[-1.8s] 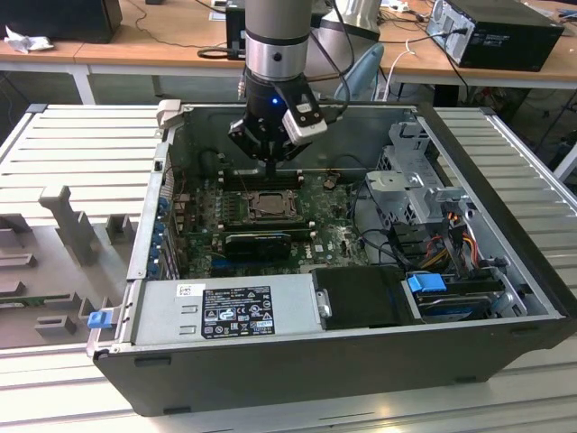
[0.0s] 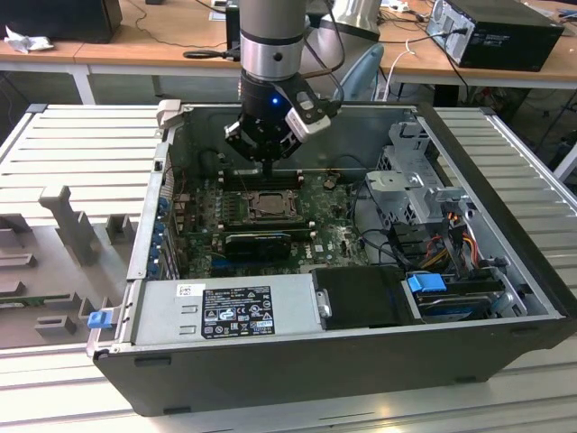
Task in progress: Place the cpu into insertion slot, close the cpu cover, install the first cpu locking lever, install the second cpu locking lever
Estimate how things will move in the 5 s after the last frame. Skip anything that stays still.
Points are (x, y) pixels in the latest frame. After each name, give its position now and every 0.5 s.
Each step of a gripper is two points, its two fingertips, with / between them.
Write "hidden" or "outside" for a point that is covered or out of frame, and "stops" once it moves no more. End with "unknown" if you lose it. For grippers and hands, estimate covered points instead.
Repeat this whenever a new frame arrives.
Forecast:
gripper: (266, 179)/(266, 179) (262, 179)/(262, 179) (258, 179)/(257, 179) (249, 179)/(248, 179) (238, 179)/(237, 179) (227, 179)/(227, 179) (218, 176)/(218, 176) stops

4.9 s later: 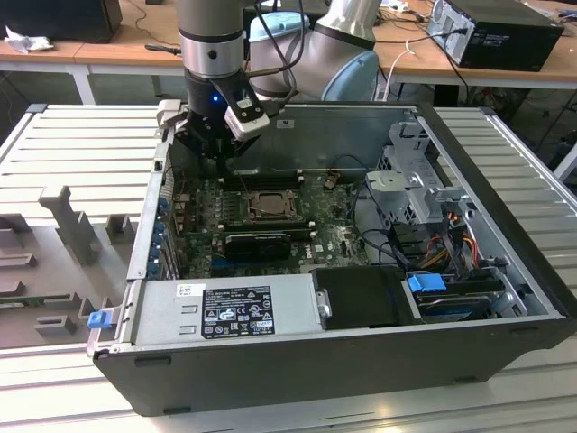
metal CPU locking lever: (241, 179) (241, 179) (241, 179) (241, 179) (241, 179) (241, 179) (244, 178) (247, 178) (250, 178) (252, 178) (256, 179)
gripper: (222, 176)/(222, 176) (225, 176)/(225, 176) (226, 174)/(225, 174) (226, 171)/(225, 171) (226, 170)/(225, 170) (226, 169)/(225, 169) (226, 168)/(225, 168) (229, 168)/(229, 168) (242, 168)/(241, 168) (249, 168)/(249, 168) (255, 168)/(255, 168)

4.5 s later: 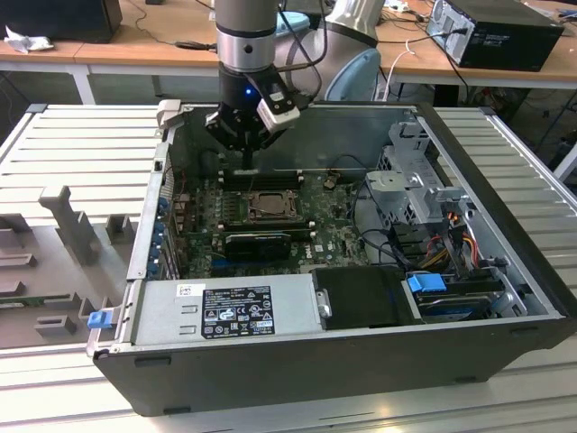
metal CPU locking lever: (252, 178) (256, 179) (260, 180) (264, 181) stops
gripper: (249, 168)/(249, 168) (255, 168)/(255, 168) (266, 168)/(265, 168) (268, 166)/(268, 166) (268, 167)/(268, 167) (268, 167)/(268, 167) (269, 168)/(268, 168) (269, 171)/(269, 171) (270, 175)/(270, 175) (272, 176)/(272, 176) (274, 178)/(273, 178)

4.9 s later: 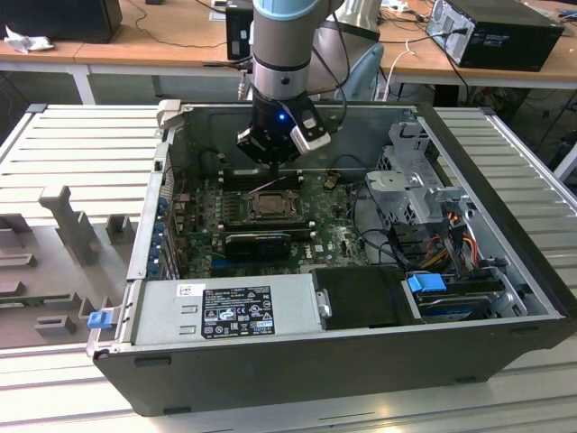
gripper: (273, 178)/(273, 178) (275, 181)/(275, 181) (276, 182)/(276, 182) (278, 183)/(277, 183) (278, 185)/(278, 185) (279, 186)/(278, 186) stops

